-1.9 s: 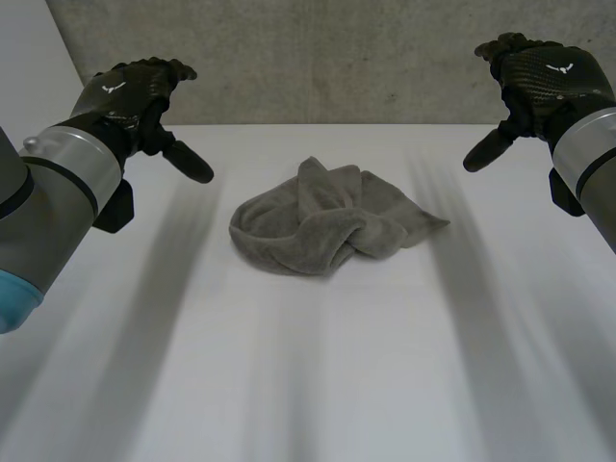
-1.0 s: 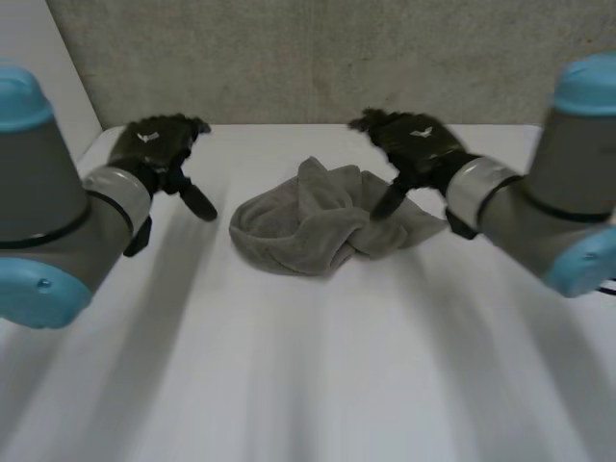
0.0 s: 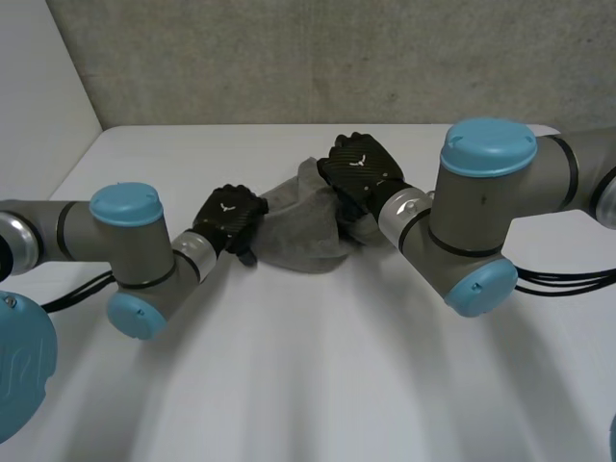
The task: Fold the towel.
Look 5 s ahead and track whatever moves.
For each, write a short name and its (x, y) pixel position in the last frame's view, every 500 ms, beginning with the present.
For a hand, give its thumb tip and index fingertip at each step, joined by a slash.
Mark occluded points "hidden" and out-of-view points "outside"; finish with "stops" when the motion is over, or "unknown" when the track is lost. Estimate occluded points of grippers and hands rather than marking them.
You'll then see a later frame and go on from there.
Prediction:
gray towel: (326, 216) (319, 233) (306, 257) (294, 268) (291, 261) (294, 248) (296, 236) (300, 243) (308, 245) stops
left hand: (253, 262)/(265, 210) (240, 238)/(249, 207) (223, 260)/(235, 236) (212, 272)/(227, 249) (215, 272)/(231, 243) (222, 280)/(242, 242) (229, 288)/(253, 240) (214, 297)/(239, 246) (226, 305)/(256, 249) (263, 332)/(303, 269) (238, 337)/(275, 285)
right hand: (342, 205)/(321, 173) (380, 256)/(359, 233) (388, 301)/(357, 244) (344, 338)/(326, 272) (340, 326)/(331, 275) (375, 282)/(362, 240) (410, 238)/(394, 205) (419, 242)/(410, 219) (449, 232)/(442, 213) (445, 238)/(440, 221) (445, 241)/(439, 223)

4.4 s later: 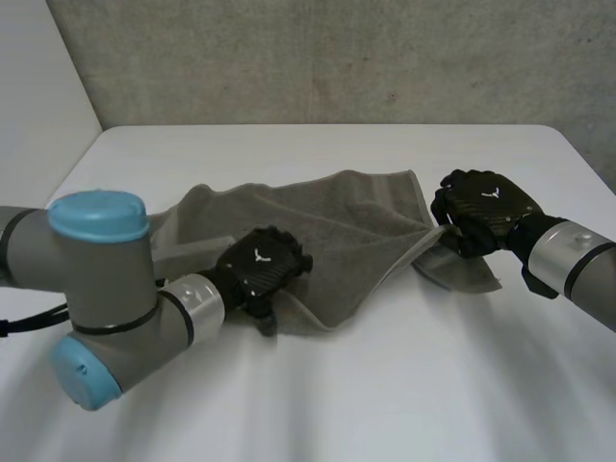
gray towel: (310, 245) (308, 246) (305, 246) (303, 246) (301, 248) (302, 252) (299, 155) (298, 63) (331, 225) (336, 222) (335, 232)
left hand: (269, 331)/(309, 266) (243, 336)/(280, 281) (217, 341)/(252, 297) (192, 346)/(223, 313) (191, 333)/(220, 301) (185, 313)/(210, 283) (144, 106)/(157, 83) (138, 89)/(146, 64) (173, 260)/(183, 239) (180, 283)/(201, 243) (168, 263)/(184, 231)
right hand: (446, 238)/(440, 220) (445, 240)/(440, 223) (444, 243)/(439, 225) (444, 245)/(439, 227) (439, 249)/(436, 230) (439, 275)/(430, 255) (462, 118)/(449, 95) (438, 137)/(427, 111) (450, 249)/(436, 226) (454, 211)/(448, 190) (468, 248)/(456, 228)

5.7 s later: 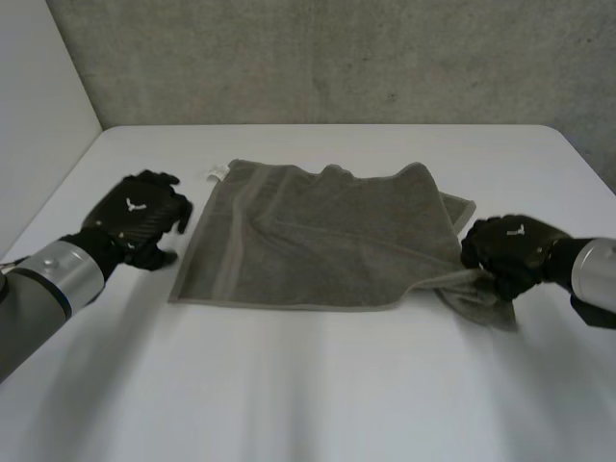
gray towel: (336, 243) (347, 225) (347, 225) (350, 221) (350, 220) (347, 223) (344, 227) (343, 229) (343, 229) (345, 227) (348, 224)
left hand: (174, 257)/(182, 229) (211, 296)/(240, 248) (232, 307)/(258, 258) (235, 310)/(261, 263) (235, 308)/(258, 266) (227, 302)/(245, 267) (219, 296)/(233, 268) (218, 294)/(228, 269) (218, 292)/(228, 268) (215, 287)/(228, 263) (217, 281)/(227, 260)
right hand: (485, 285)/(468, 264) (507, 193)/(494, 174) (501, 186)/(489, 167) (501, 168)/(492, 150) (499, 161)/(491, 142) (494, 167)/(486, 148) (488, 174)/(480, 154) (486, 178)/(477, 158) (484, 178)/(474, 158) stops

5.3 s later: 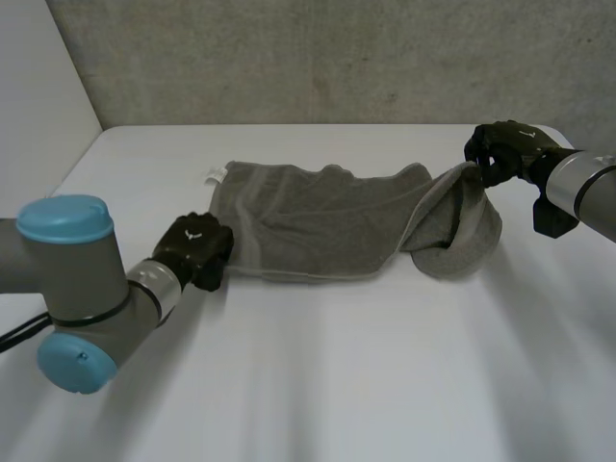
gray towel: (349, 222) (348, 222) (346, 225) (344, 247) (337, 240) (330, 233) (324, 229) (319, 239) (319, 247) (324, 249) (331, 252)
left hand: (218, 277)/(227, 258) (213, 267)/(222, 248) (136, 107)/(145, 97) (237, 292)/(251, 242) (273, 288)/(279, 242) (309, 284)/(306, 242) (335, 279)/(326, 240) (323, 266)/(312, 228) (301, 274)/(296, 232) (265, 310)/(275, 260) (239, 331)/(259, 280)
right hand: (483, 181)/(470, 160) (481, 185)/(465, 164) (511, 178)/(500, 156) (450, 220)/(434, 195) (430, 184)/(417, 158) (409, 147)/(400, 120) (394, 125)/(387, 98) (400, 161)/(389, 137) (416, 201)/(395, 169) (447, 246)/(406, 191) (454, 295)/(405, 220)

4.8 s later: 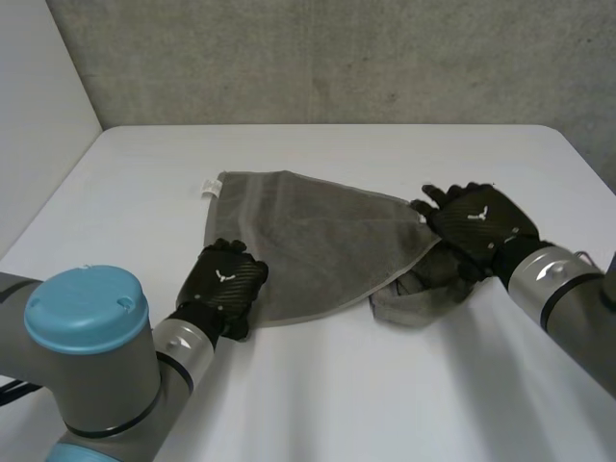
gray towel: (327, 251) (336, 253) (336, 253) (336, 253) (339, 249) (342, 241) (329, 234) (306, 234) (284, 231) (270, 224) (262, 217)
left hand: (244, 332)/(263, 277) (231, 330)/(253, 283) (193, 328)/(213, 278) (204, 328)/(218, 289) (209, 309)/(220, 284) (191, 249)/(200, 231) (147, 189)/(152, 176) (112, 159)/(116, 147) (86, 131)/(90, 118) (74, 112)/(79, 98) (69, 104)/(77, 91)
right hand: (466, 272)/(413, 204) (435, 330)/(394, 244) (436, 330)/(395, 244) (437, 331)/(396, 244) (439, 328)/(399, 241) (454, 308)/(418, 222) (483, 279)/(469, 195) (452, 285)/(448, 215) (444, 285)/(442, 220) (448, 269)/(445, 215) (433, 207)/(430, 184)

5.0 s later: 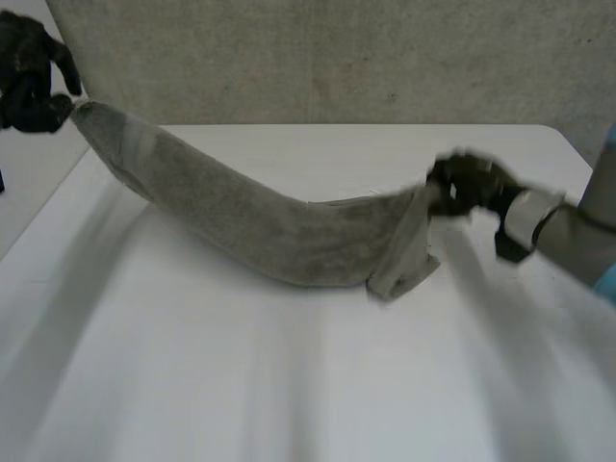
gray towel: (262, 217) (274, 234) (296, 247) (301, 249) (301, 249) (300, 248) (297, 245) (287, 250) (265, 253) (262, 260) (260, 267)
left hand: (69, 104)/(77, 91) (89, 102)/(97, 87) (179, 196)/(188, 141) (197, 239)/(206, 187) (192, 263)/(202, 228) (174, 239)/(184, 218) (156, 232)/(162, 218) (121, 249)/(123, 236) (98, 226)/(100, 213) (95, 224)/(97, 212) (91, 222)/(93, 211)
right hand: (433, 207)/(430, 184) (403, 201)/(391, 154) (428, 278)/(375, 191) (415, 286)/(372, 200) (388, 272)/(372, 198) (394, 275)/(374, 198) (404, 295)/(372, 213) (391, 282)/(370, 214) (353, 293)/(339, 250) (382, 307)/(366, 273) (411, 322)/(393, 295)

